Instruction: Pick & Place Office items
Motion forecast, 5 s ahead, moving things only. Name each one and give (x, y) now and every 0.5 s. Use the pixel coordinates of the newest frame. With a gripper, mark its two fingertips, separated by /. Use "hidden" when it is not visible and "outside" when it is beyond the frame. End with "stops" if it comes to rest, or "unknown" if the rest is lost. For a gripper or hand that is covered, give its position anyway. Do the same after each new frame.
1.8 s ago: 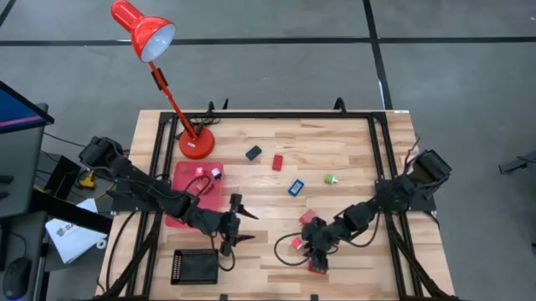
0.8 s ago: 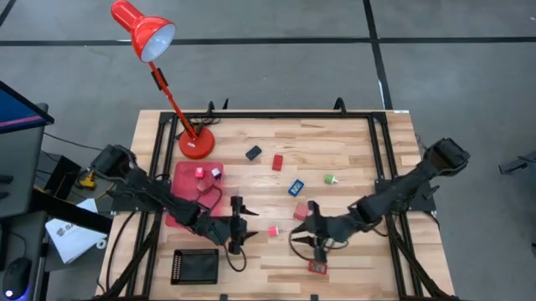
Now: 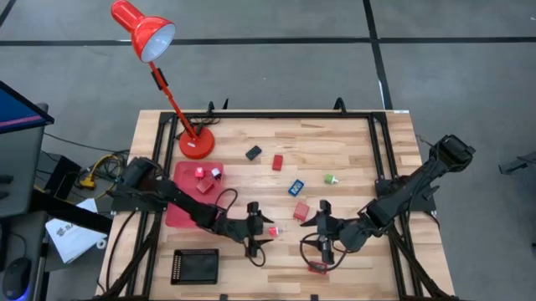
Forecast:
pink USB charger: (274, 232) (273, 231) (274, 229) (254, 202) (234, 176) hidden hidden hidden hidden hidden hidden
robot's left gripper: (274, 224)/(273, 240) (274, 220)/(275, 236) (274, 225)/(275, 232) (277, 213)/(278, 220) (209, 167)/(214, 172) (187, 175)/(194, 178) (185, 175)/(194, 179) (206, 175)/(217, 186) (247, 187)/(249, 202) stops
robot's right gripper: (301, 242)/(301, 227) (303, 245)/(303, 230) (304, 246)/(304, 231) (304, 246)/(304, 231) (304, 244)/(305, 229) (306, 241)/(307, 227) (307, 240)/(307, 226) (308, 229)/(311, 215) (315, 207)/(321, 196) (320, 192)/(325, 186) (326, 183)/(335, 171)

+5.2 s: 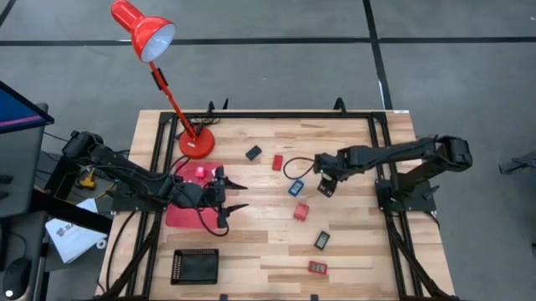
green USB charger: (331, 179) (331, 179) (331, 179) (331, 179) (330, 179) (325, 182) (311, 192) (298, 202) (289, 205) (280, 206) (273, 206)
robot's left gripper: (248, 189)/(249, 204) (248, 191)/(249, 207) (248, 191)/(249, 207) (248, 191)/(249, 207) (248, 191)/(249, 207) (248, 191)/(249, 207) (248, 192)/(249, 207) (252, 193)/(252, 208) (269, 196)/(270, 215) (274, 192)/(276, 211) (275, 192)/(276, 211)
robot's right gripper: (326, 182)/(335, 170) (329, 187)/(337, 175) (328, 184)/(335, 172) (331, 185)/(336, 177) (330, 185)/(334, 178) (328, 183)/(331, 177) (317, 186)/(320, 181) (295, 203)/(296, 196) (289, 212)/(289, 205) (281, 209)/(281, 202) (275, 207)/(275, 200)

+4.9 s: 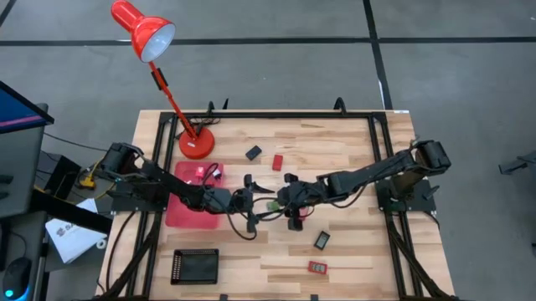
green USB charger: (273, 207) (273, 204) (274, 201) (274, 201) (273, 198) (241, 182) (222, 172) hidden hidden hidden (199, 202)
robot's left gripper: (275, 193)/(277, 212) (274, 191)/(276, 209) (274, 192)/(276, 208) (275, 198)/(276, 205) (274, 195)/(275, 202) (257, 177)/(260, 183) (208, 174)/(212, 180) (194, 185)/(198, 190) (193, 186)/(198, 192) (196, 182)/(204, 195) (215, 200)/(215, 218)
robot's right gripper: (274, 210)/(274, 202) (275, 205)/(275, 198) (275, 205)/(275, 198) (275, 204)/(275, 197) (275, 202)/(275, 191) (283, 195)/(285, 182) (297, 194)/(300, 181) (301, 194)/(304, 181) (301, 194)/(305, 181) (303, 194)/(307, 181) (315, 210)/(313, 196)

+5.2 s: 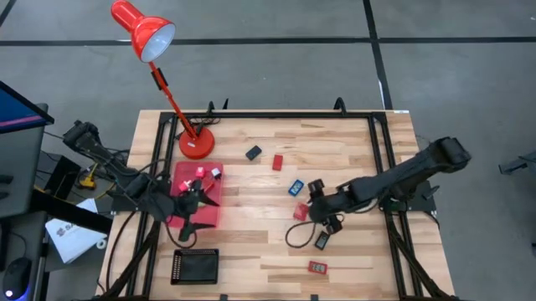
red wall charger: (301, 212) (301, 212) hidden hidden hidden hidden (279, 191) (269, 183) (264, 181) (260, 176) (257, 176)
robot's left gripper: (220, 206)/(216, 226) (221, 207)/(217, 227) (221, 207)/(217, 227) (221, 207)/(217, 227) (221, 207)/(217, 227) (222, 204)/(219, 223) (229, 177)/(235, 193) (244, 176)/(250, 192) (250, 173)/(258, 189) (251, 168)/(260, 183) (255, 170)/(261, 181)
robot's right gripper: (314, 216)/(309, 204) (308, 218)/(300, 207) (305, 215)/(296, 205) (309, 217)/(296, 207) (308, 217)/(297, 208) (300, 213)/(293, 204) (282, 193)/(277, 184) (272, 186)/(270, 178) (266, 182)/(264, 175) (261, 182)/(258, 175) (258, 183)/(256, 176)

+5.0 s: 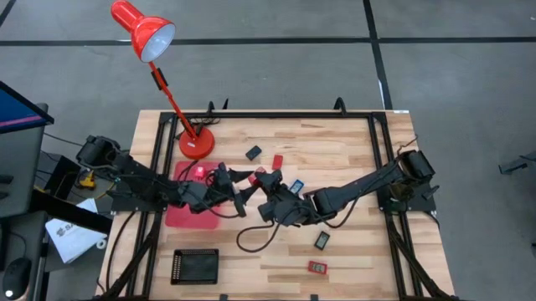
red wall charger: (257, 176) (245, 166) (229, 160) (209, 165) (206, 168) (200, 172) (199, 172) hidden hidden hidden hidden
robot's left gripper: (255, 170)/(261, 181) (256, 172)/(260, 178) (227, 155)/(232, 160) (208, 170)/(211, 175) (200, 167)/(204, 170) (200, 174)/(205, 177) (199, 170)/(207, 175) (210, 171)/(219, 180) (231, 193)/(231, 207) (255, 173)/(259, 185) (253, 147)/(259, 157)
robot's right gripper: (258, 183)/(256, 176) (258, 183)/(256, 175) (271, 181)/(272, 168) (294, 183)/(299, 166) (297, 190)/(303, 172) (298, 189)/(304, 172) (299, 189)/(304, 172) (301, 188)/(307, 171) (308, 183)/(316, 167) (313, 182)/(322, 167) (317, 193)/(326, 177)

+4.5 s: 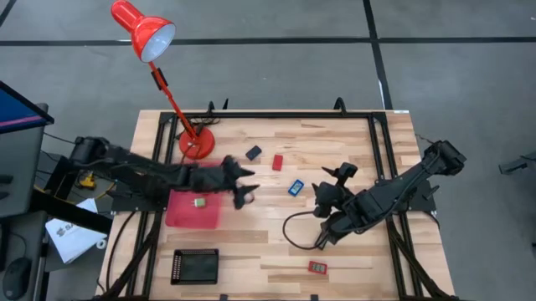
black rectangular block: (254, 153) (254, 153) (254, 153) (254, 153) (254, 153) (254, 153) (257, 157) (258, 181) (230, 233) hidden hidden
robot's left gripper: (255, 173)/(259, 185) (253, 147)/(259, 157) (250, 145)/(258, 157) (245, 147)/(254, 158) (247, 151)/(255, 161) (249, 155)/(254, 161) (252, 157)/(256, 162) (254, 184)/(256, 191) (224, 233)/(225, 241) (197, 259)/(200, 267) (194, 271)/(197, 280)
robot's right gripper: (313, 182)/(322, 167) (317, 193)/(326, 177) (323, 198)/(332, 182) (324, 200)/(333, 184) (325, 203)/(333, 187) (325, 204)/(333, 187) (325, 204)/(333, 187) (325, 203)/(334, 186) (324, 201)/(334, 184) stops

